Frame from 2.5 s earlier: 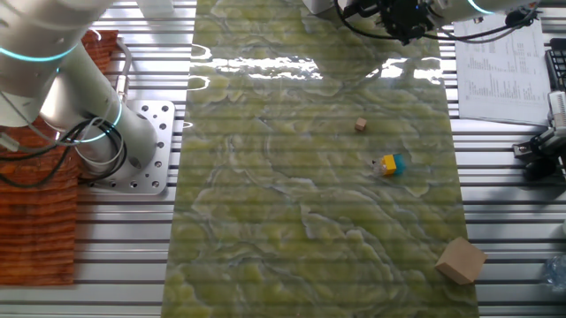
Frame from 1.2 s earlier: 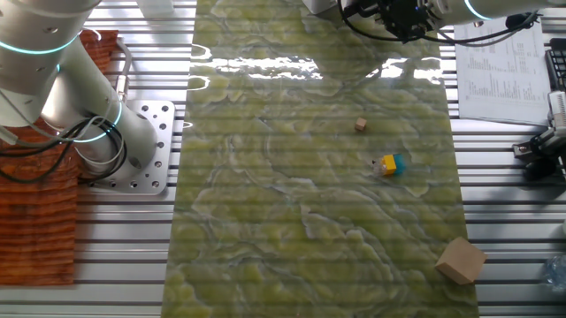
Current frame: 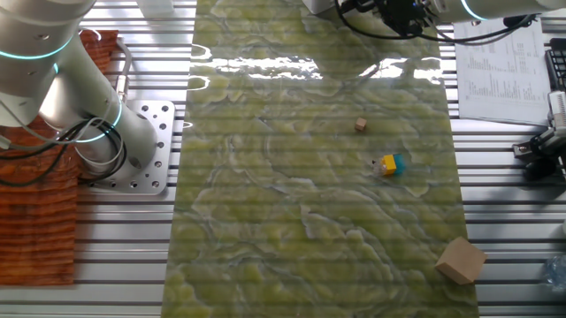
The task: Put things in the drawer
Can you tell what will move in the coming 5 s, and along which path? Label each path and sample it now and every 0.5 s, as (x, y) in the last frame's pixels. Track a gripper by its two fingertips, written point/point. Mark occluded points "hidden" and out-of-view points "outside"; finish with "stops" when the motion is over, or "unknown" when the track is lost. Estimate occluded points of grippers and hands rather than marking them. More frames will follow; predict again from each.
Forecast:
gripper: (373, 15)/(373, 15) (375, 20)/(375, 20) (377, 30)/(377, 30) (375, 30)/(375, 30) (371, 28)/(371, 28) (370, 21)/(370, 21) (368, 19)/(368, 19) (367, 18)/(367, 18) (367, 16)/(367, 16) (366, 13)/(366, 13) (365, 11)/(365, 11)

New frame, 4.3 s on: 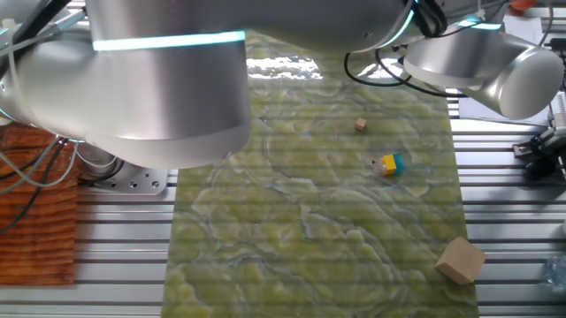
gripper: (367, 16)/(367, 16) (365, 11)/(365, 11) (365, 10)/(365, 10) (365, 8)/(365, 8) (365, 8)/(365, 8) (370, 11)/(370, 11) (369, 12)/(369, 12) (369, 9)/(369, 9) outside outside outside

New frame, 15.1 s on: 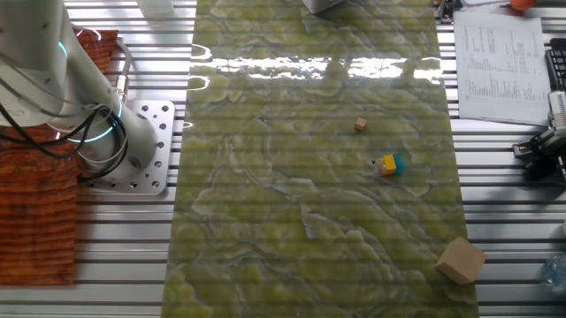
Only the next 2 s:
gripper: outside outside (370, 0)/(370, 0) (373, 16)/(373, 16) (374, 16)/(374, 16)

